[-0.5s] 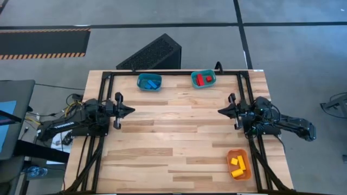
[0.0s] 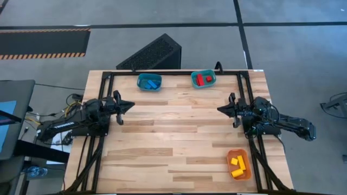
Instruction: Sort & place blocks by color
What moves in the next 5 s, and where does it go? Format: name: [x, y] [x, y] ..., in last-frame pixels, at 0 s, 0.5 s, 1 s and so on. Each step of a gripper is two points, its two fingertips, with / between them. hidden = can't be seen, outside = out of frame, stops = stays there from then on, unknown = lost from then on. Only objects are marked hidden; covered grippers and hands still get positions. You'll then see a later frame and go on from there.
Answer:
robot's right gripper: [217, 109]/[217, 109] [220, 113]/[220, 113] [219, 118]/[218, 117] stops

